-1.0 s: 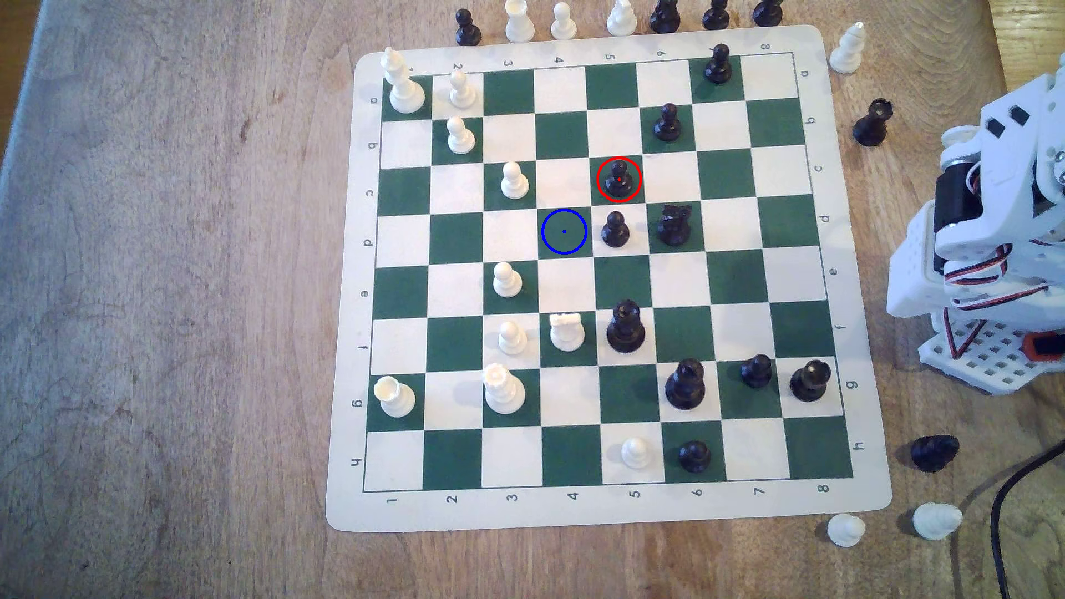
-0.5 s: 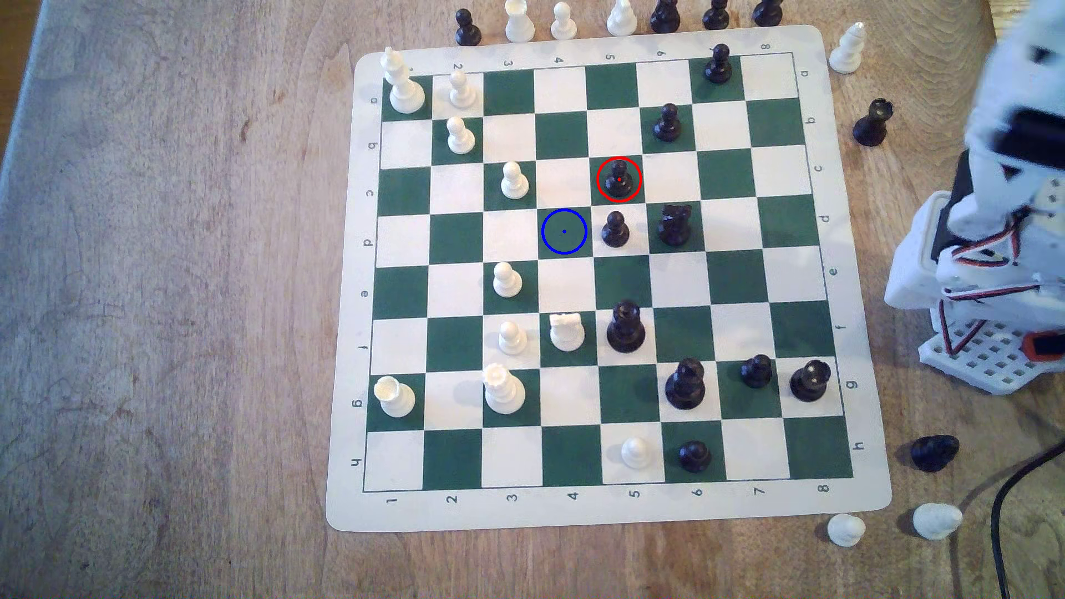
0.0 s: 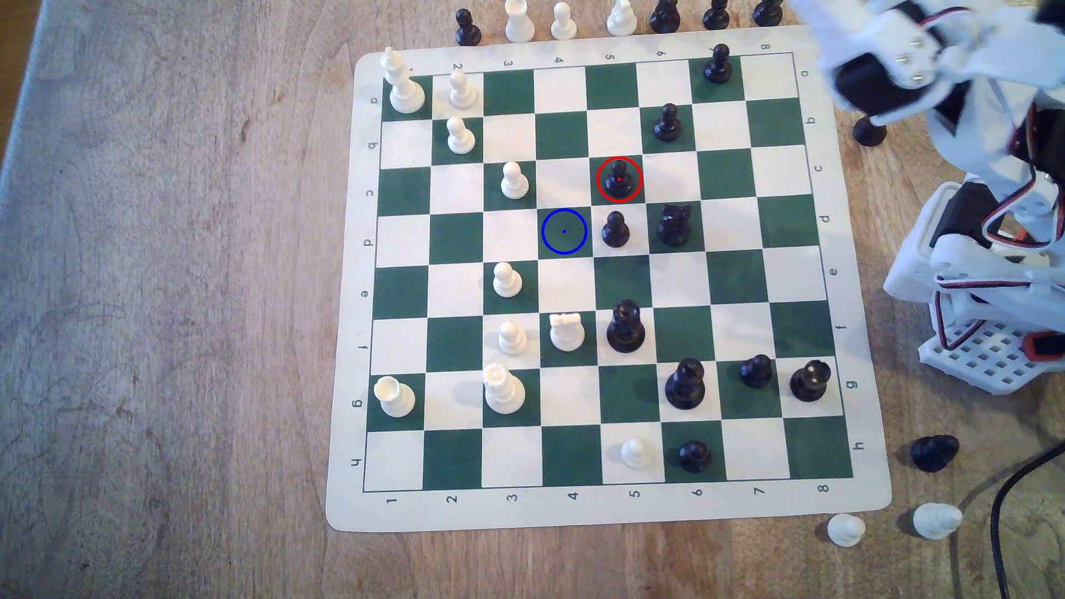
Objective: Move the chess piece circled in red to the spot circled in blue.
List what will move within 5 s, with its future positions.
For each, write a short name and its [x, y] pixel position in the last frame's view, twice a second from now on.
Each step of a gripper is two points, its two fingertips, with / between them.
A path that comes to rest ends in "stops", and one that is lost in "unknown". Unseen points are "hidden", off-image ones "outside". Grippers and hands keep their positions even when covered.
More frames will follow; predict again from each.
black pawn: [619, 178] [619, 178] [619, 178] [619, 178] [619, 178] hidden [619, 178] [619, 178] [618, 168] [617, 153] hidden
gripper: outside [666, 77]/[666, 77] [652, 142]/[655, 136] [638, 169]/[647, 152] [615, 165]/[626, 147] [619, 183]/[630, 164] [605, 179]/[616, 161] [603, 186]/[610, 174] [603, 185]/[607, 178] [588, 168]/[592, 159] [554, 217]/[557, 208]

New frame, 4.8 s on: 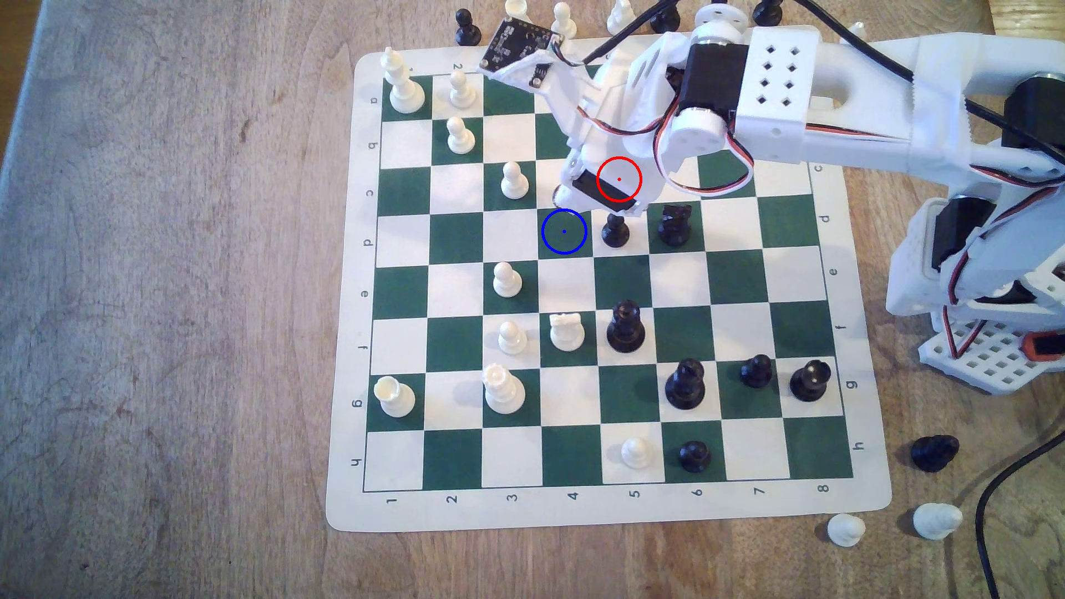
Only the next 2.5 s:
gripper: [562, 205]/[564, 196] [554, 237]/[556, 228] [552, 244]/[554, 235] [555, 236]/[557, 227] [552, 240]/[554, 231] [561, 232]/[568, 203]

